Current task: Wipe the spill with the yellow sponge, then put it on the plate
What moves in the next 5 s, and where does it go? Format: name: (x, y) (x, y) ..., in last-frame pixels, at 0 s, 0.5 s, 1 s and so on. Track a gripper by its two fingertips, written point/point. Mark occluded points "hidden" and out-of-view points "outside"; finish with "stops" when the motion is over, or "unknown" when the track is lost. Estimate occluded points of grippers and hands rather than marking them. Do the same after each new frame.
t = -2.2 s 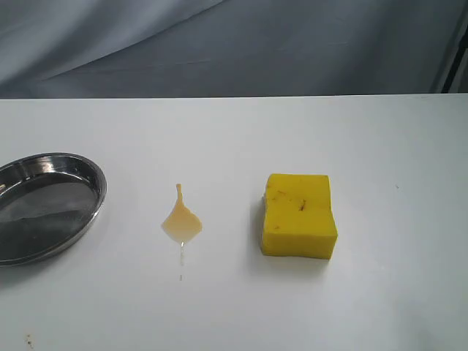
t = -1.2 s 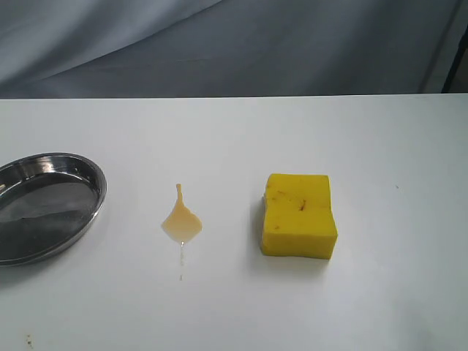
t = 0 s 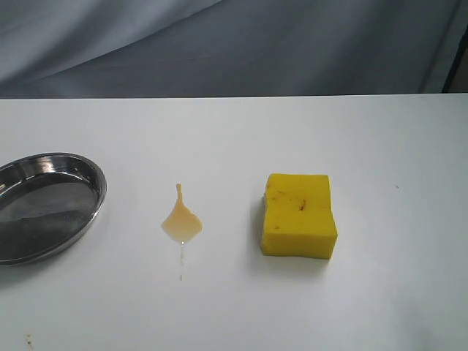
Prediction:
yellow sponge: (299, 216) (299, 216) (299, 216) (299, 216) (299, 217) (286, 200) (250, 157) (194, 164) (168, 205) (186, 239) (193, 244)
robot's left gripper: outside (96, 252)/(96, 252) (256, 205)/(256, 205) (287, 189)/(303, 200) (287, 211)/(309, 227) (286, 213)/(287, 214) (257, 142)/(259, 142) (184, 145)/(185, 146) (165, 211)/(166, 212) (186, 244)/(187, 244) (215, 272)/(217, 273)

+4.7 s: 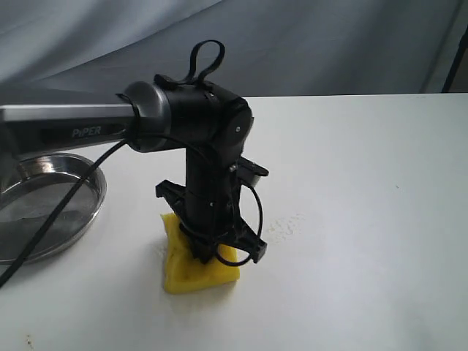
yellow sponge: (200, 251) (189, 239) (180, 229) (207, 235) (245, 259) (202, 233) (240, 253) (254, 263) (212, 240) (233, 243) (295, 263)
robot's left gripper: (206, 264)/(207, 264) (206, 261)/(208, 262) (172, 219)/(173, 219) (211, 242)/(212, 242) (260, 284)/(261, 285) (187, 222)/(188, 222) (244, 267)/(245, 268) (256, 271)/(257, 272) (194, 226)/(195, 226) (229, 274)/(231, 275) (299, 271)/(300, 271)

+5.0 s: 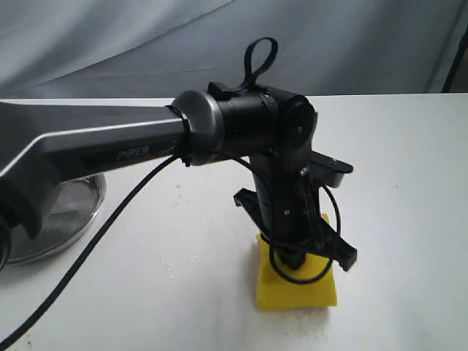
yellow sponge: (295, 263) (224, 228) (222, 227) (285, 267) (309, 283) (299, 273) (290, 263) (193, 218) (97, 173) (35, 214) (35, 206)
robot's left gripper: (299, 271)/(300, 271) (215, 225)/(216, 225) (201, 220)/(202, 221) (319, 298)/(320, 299) (283, 269)/(284, 270) (189, 198)/(190, 199) (293, 275)/(294, 276) (240, 178)/(241, 178) (105, 138)/(106, 138) (29, 197)/(31, 197) (26, 188)/(32, 188)

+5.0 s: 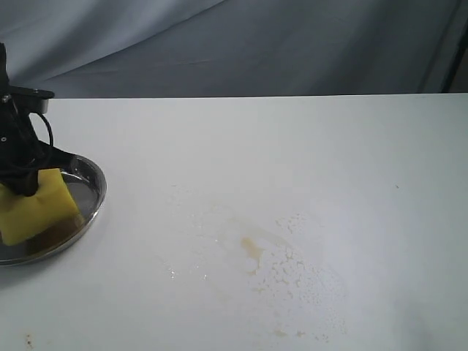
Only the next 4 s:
robot's left gripper: (26, 188)/(32, 188) (9, 193)/(33, 197) outside outside outside outside outside outside outside

